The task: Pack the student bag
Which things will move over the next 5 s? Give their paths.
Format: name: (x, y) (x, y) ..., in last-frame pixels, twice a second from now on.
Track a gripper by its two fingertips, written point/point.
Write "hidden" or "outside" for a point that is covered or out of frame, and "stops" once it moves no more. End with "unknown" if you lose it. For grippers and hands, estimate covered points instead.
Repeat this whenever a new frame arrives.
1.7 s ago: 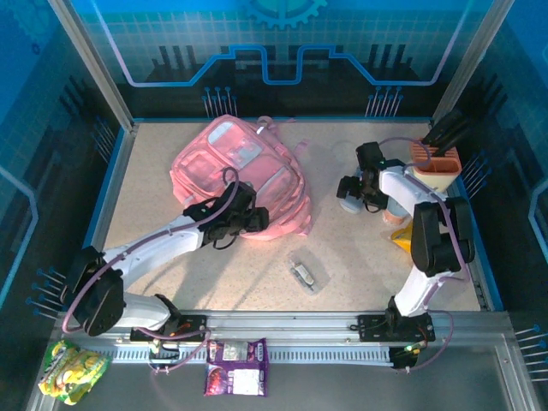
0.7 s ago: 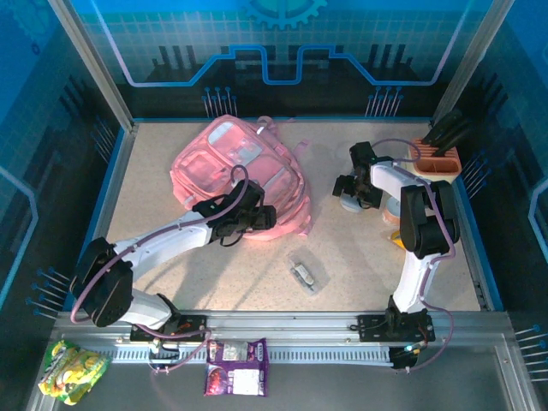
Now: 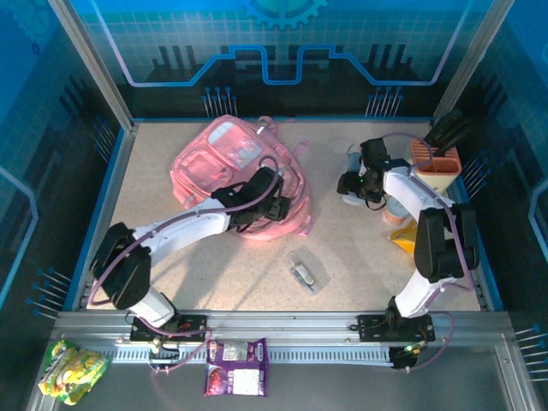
light blue pencil case: (355, 179) (343, 186) (331, 192) (317, 198) (296, 198) (275, 198) (267, 195) hidden hidden hidden hidden
robot's left gripper: (260, 197)/(282, 204) (266, 190)/(281, 200) (274, 192)/(274, 192) (254, 157)/(255, 158) (251, 159)/(252, 159) (248, 160)/(249, 160) (250, 161)/(251, 161) (245, 181)/(263, 181) (201, 212)/(217, 201) (204, 214)/(212, 205) (209, 214)/(215, 206)
robot's right gripper: (343, 191)/(363, 196) (339, 203)/(358, 208) (336, 206)/(356, 210) (306, 218)/(326, 214) (259, 204)/(279, 195) (275, 218)/(291, 212) (259, 202)/(269, 198) (285, 212)/(300, 207) (271, 228)/(287, 225) stops

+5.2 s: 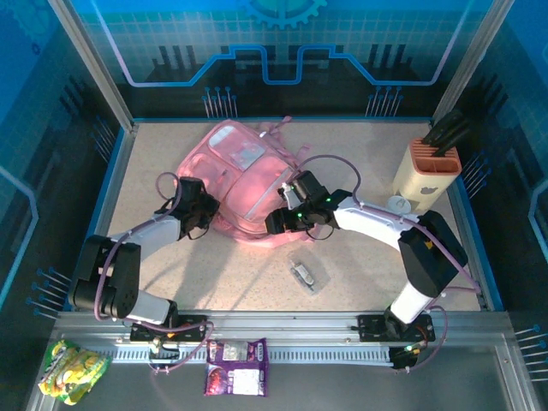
pink backpack: (247, 182) (251, 177) (255, 177) (259, 177) (259, 177) (259, 177) (259, 176) (259, 175) (259, 175) (256, 175) (254, 175)
robot's left gripper: (214, 207)/(215, 205) (226, 198)/(226, 198) (243, 204)/(243, 203) (252, 204)/(252, 204) (253, 201)/(253, 200) (255, 199)/(255, 199) (254, 199)/(254, 198) (254, 197)/(254, 197) (251, 195)/(251, 195) (241, 196)/(241, 196) (240, 196)/(240, 196)
robot's right gripper: (269, 228)/(285, 226) (275, 195)/(294, 196) (292, 195)/(315, 191) (265, 229)/(278, 223) (261, 217)/(271, 212) (257, 217)/(267, 212) (258, 211)/(267, 206) (260, 207)/(266, 204) (266, 203)/(267, 202) (290, 208)/(291, 208) (285, 212)/(287, 210)

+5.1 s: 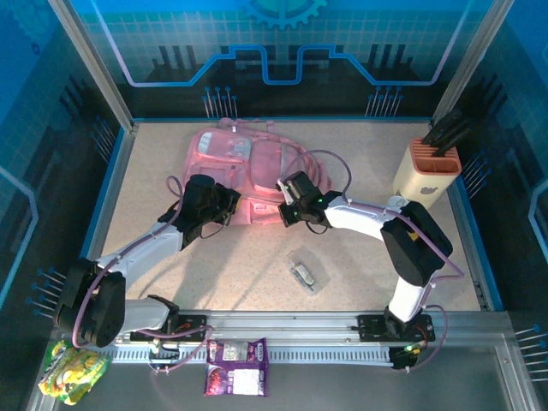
pink backpack: (254, 175) (252, 175) (249, 175) (249, 174) (254, 173) (261, 173) (269, 172) (269, 172) (268, 172) (275, 173) (278, 173)
robot's left gripper: (240, 196)/(240, 196) (233, 195)/(233, 195) (231, 196)/(231, 196) (230, 197)/(230, 197) (235, 186)/(235, 186) (231, 196)/(237, 183) (257, 214)/(262, 201) (264, 203)/(265, 203) (257, 203)/(257, 203) (250, 198)/(250, 198) (239, 195)/(249, 181)
robot's right gripper: (284, 211)/(286, 210) (291, 204)/(291, 204) (285, 211)/(288, 209) (285, 209)/(286, 208) (290, 210)/(290, 210) (273, 215)/(274, 215) (273, 218)/(274, 218) (274, 218)/(274, 218) (293, 219)/(294, 219) (292, 217)/(293, 217) (282, 216)/(283, 216)

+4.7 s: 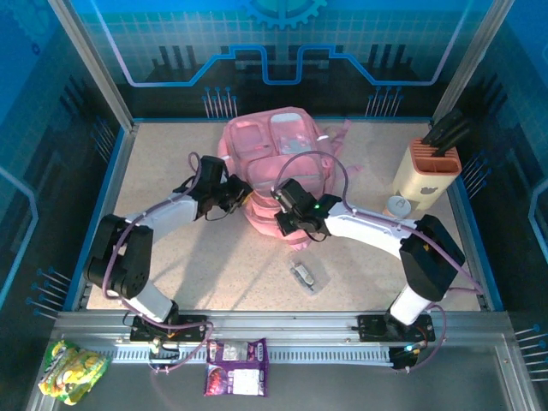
robot's left gripper: (250, 193)/(251, 192) (239, 211)/(247, 195) (263, 210)/(265, 203) (249, 201)/(249, 201) (235, 184)/(235, 183) (232, 193)/(239, 179) (263, 208)/(266, 198) (265, 206)/(265, 205) (241, 199)/(241, 199) (232, 195)/(232, 194) (230, 200)/(246, 187)
robot's right gripper: (285, 218)/(286, 218) (282, 217)/(282, 217) (282, 217)/(282, 217) (290, 216)/(290, 215) (296, 208)/(297, 208) (277, 217)/(277, 217) (276, 217)/(277, 217) (276, 218)/(277, 218) (295, 206)/(296, 206) (303, 201)/(305, 200) (281, 191)/(296, 190)

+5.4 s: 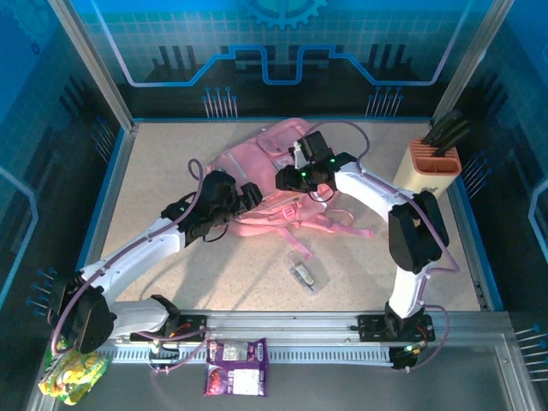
pink backpack: (273, 181) (269, 182) (262, 187) (259, 190) (258, 190) (257, 190) (257, 190) (264, 189) (270, 189) (272, 181) (272, 181)
robot's left gripper: (229, 208)/(255, 194) (225, 209)/(253, 196) (233, 217)/(262, 204) (232, 215)/(259, 200) (227, 215)/(251, 200) (229, 207)/(241, 201) (235, 205)/(244, 199) (237, 202)/(237, 202) (235, 206)/(235, 206) (273, 211)/(274, 211) (275, 213)/(276, 213)
robot's right gripper: (278, 185)/(287, 187) (278, 184)/(279, 184) (262, 187)/(262, 188) (260, 185)/(261, 186) (260, 184)/(260, 184) (259, 182)/(259, 183) (259, 182)/(259, 182) (262, 181)/(263, 181) (275, 181)/(276, 181) (279, 156)/(288, 160) (284, 190)/(293, 197)

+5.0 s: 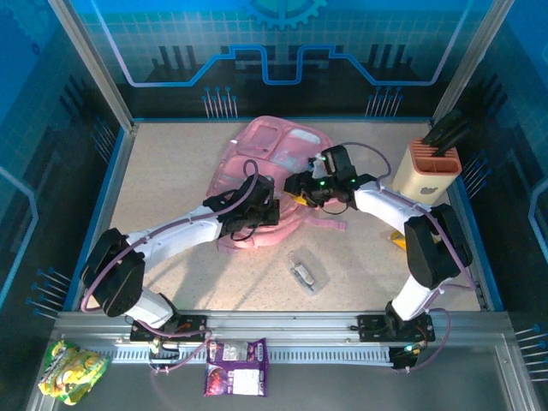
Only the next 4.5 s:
small stationery item in clear packaging: (304, 274) (304, 274) (304, 274) (308, 277) (313, 280) stops
robot's left gripper: (275, 213)/(276, 213) (271, 214)/(272, 214) (242, 207)/(242, 207) (277, 216)/(277, 216) (278, 216)/(278, 216) (269, 215)/(269, 215) (246, 201)/(246, 201) (231, 199)/(247, 203) (251, 220)/(267, 223) (249, 233)/(268, 233)
robot's right gripper: (283, 190)/(292, 197) (279, 194)/(280, 194) (296, 189)/(297, 189) (300, 164)/(312, 171) (300, 189)/(308, 194) (306, 182)/(306, 183) (307, 171)/(308, 171) (307, 165)/(315, 167) (308, 215)/(331, 213) (311, 282)/(338, 272)

